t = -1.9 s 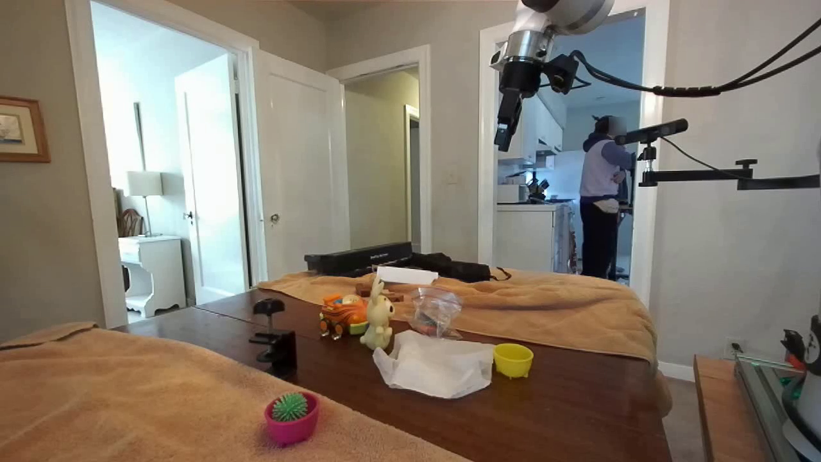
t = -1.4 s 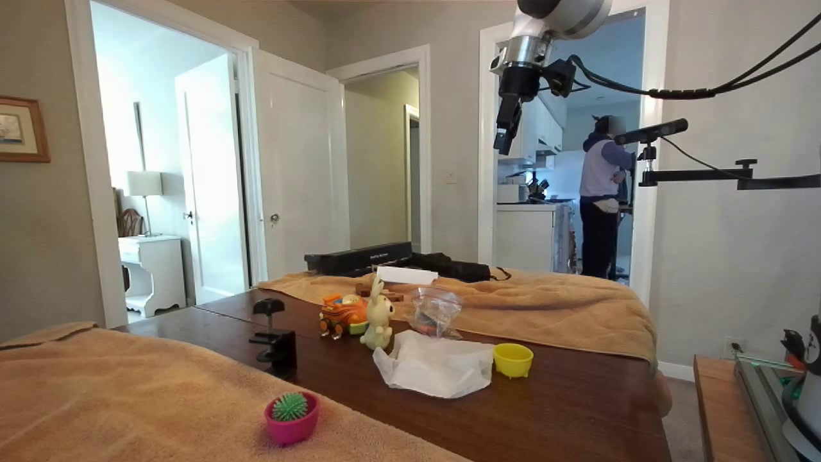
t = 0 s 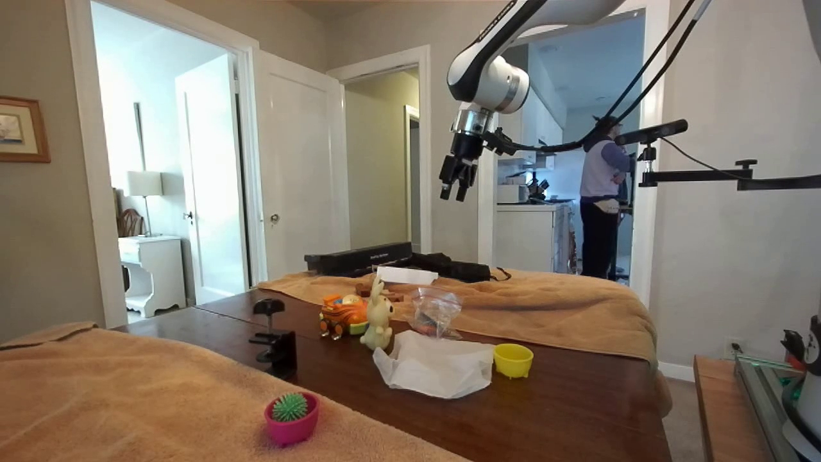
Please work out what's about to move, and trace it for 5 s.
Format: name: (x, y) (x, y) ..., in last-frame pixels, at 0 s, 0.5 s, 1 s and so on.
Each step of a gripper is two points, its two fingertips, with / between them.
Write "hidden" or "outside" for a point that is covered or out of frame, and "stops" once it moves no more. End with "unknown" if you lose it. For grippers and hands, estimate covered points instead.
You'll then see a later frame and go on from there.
gripper: (460, 201)/(445, 200) (448, 210)/(441, 211) (434, 221)/(431, 225) (429, 224)/(427, 228) (425, 235)/(427, 240) (420, 246)/(423, 252) (418, 253)/(421, 259) (419, 264)/(422, 269) (422, 266)/(425, 271) (418, 266)/(421, 272) (415, 274)/(417, 279)

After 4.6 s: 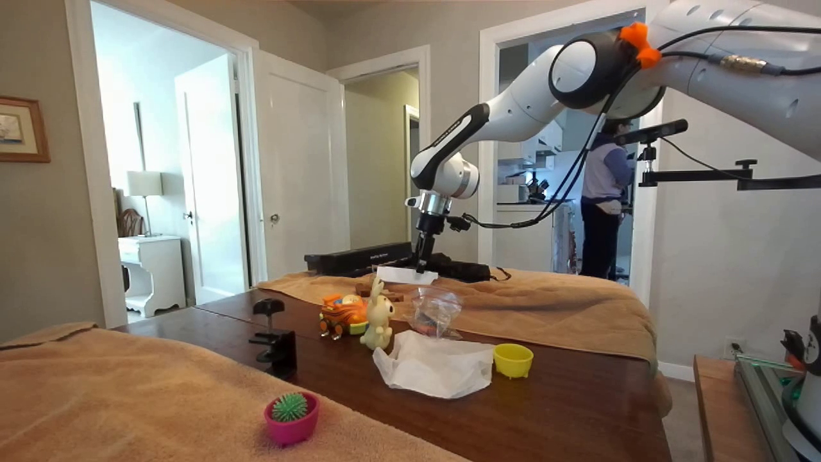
white cardboard piece: (407, 276) (406, 275) (397, 265) (390, 255) (412, 253) (433, 250) (453, 254) (469, 268) (485, 282) (490, 297) (492, 305)
gripper: (417, 268)/(420, 273) (414, 275)/(417, 280) (413, 278)/(414, 279) (396, 262)/(396, 262) (396, 248)/(396, 248) (432, 247)/(433, 247) (474, 262)/(474, 262) (499, 273)/(500, 272) (506, 279)/(507, 279) (500, 294)/(501, 293) (502, 301)/(505, 299)

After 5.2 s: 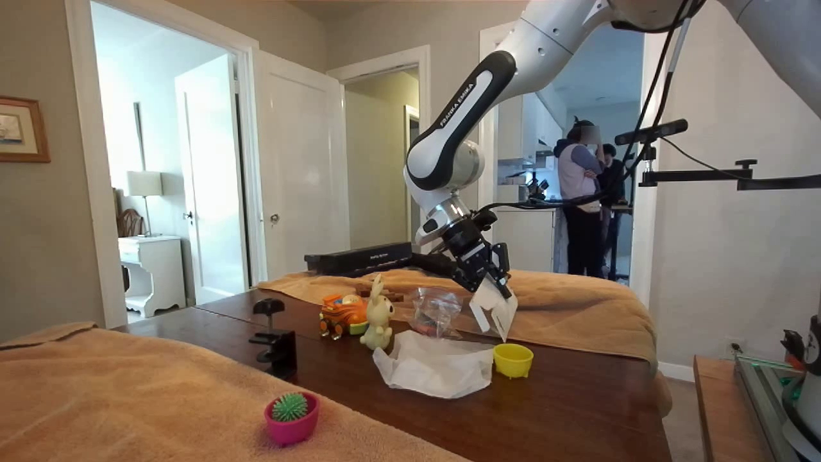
white cardboard piece: (494, 307) (497, 326) (498, 331) stops
gripper: (498, 303)/(509, 297) (487, 305)/(516, 288) (467, 302)/(502, 287) (467, 304)/(503, 290) (471, 303)/(510, 291) (474, 315)/(515, 307) (469, 322)/(512, 318) (475, 326)/(520, 321) (475, 327)/(519, 321) stops

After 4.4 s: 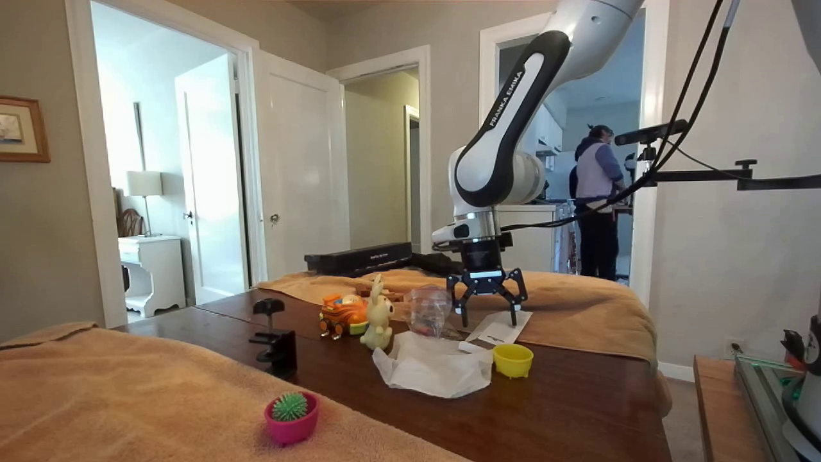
white cardboard piece: (498, 331) (502, 333) (505, 335) (509, 336) (512, 336) (515, 336) (516, 336) (516, 336) (516, 336) (517, 337) (524, 339)
white tissue paper: (435, 364) (439, 365) (444, 366) (447, 367) (451, 368) (454, 368) (454, 368) (454, 368) (454, 368) (456, 369) (467, 373)
small yellow bowl: (513, 361) (514, 361) (515, 361) (516, 361) (519, 361) (521, 362) (521, 362) (521, 362) (521, 362) (523, 362) (532, 365)
gripper: (467, 326)/(512, 324) (469, 326)/(513, 325) (476, 328)/(511, 326) (486, 331)/(500, 330) (474, 323)/(509, 322) (474, 315)/(519, 311) (482, 311)/(527, 308) (488, 314)/(533, 309) (501, 333)/(549, 327) (494, 333)/(541, 328) (498, 342)/(545, 335)

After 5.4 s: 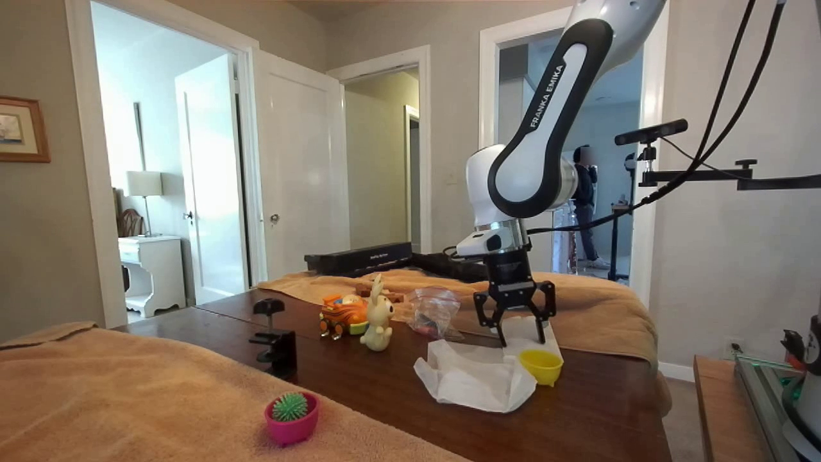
white cardboard piece: (530, 340) (537, 340) (544, 339) (553, 338) (563, 337) (566, 336) (574, 335) stops
white tissue paper: (476, 376) (484, 377) (492, 378) (499, 376) (502, 370) stops
small yellow bowl: (540, 367) (548, 368) (555, 369) (563, 370) stops
gripper: (504, 345)/(539, 340) (501, 345)/(545, 339) (512, 349)/(560, 340) (529, 350)/(577, 338) (545, 350)/(578, 341) (535, 341)/(581, 329) (548, 330)/(593, 320) (543, 326)/(586, 319) (537, 321)/(579, 315) (545, 316)/(586, 311) (552, 311)/(594, 309)

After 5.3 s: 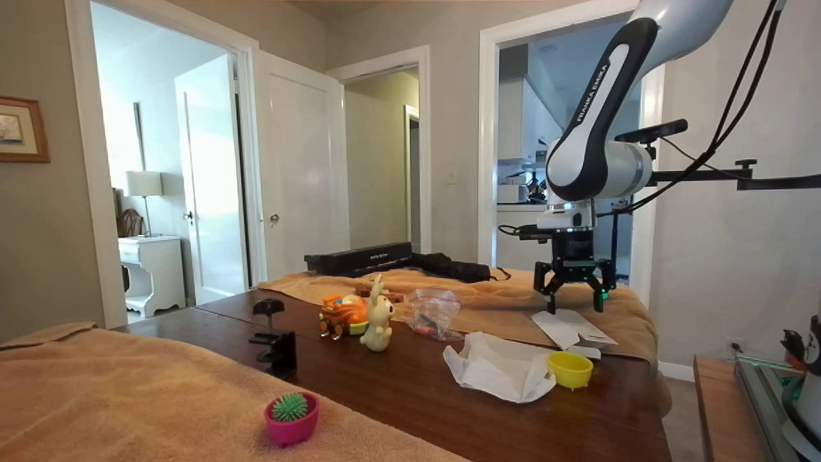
white cardboard piece: (573, 331) (574, 333) (571, 334) (566, 334) (560, 334) (551, 336) (537, 337) (531, 336) stops
gripper: (553, 313)/(596, 311) (558, 322)/(600, 318) (554, 323)/(596, 321) (540, 324)/(583, 322) (536, 325)/(580, 324) (539, 329)/(574, 328) (544, 331)/(569, 331) (532, 325)/(577, 325) (524, 319)/(568, 322) (521, 318)/(566, 323) (517, 318)/(562, 325)

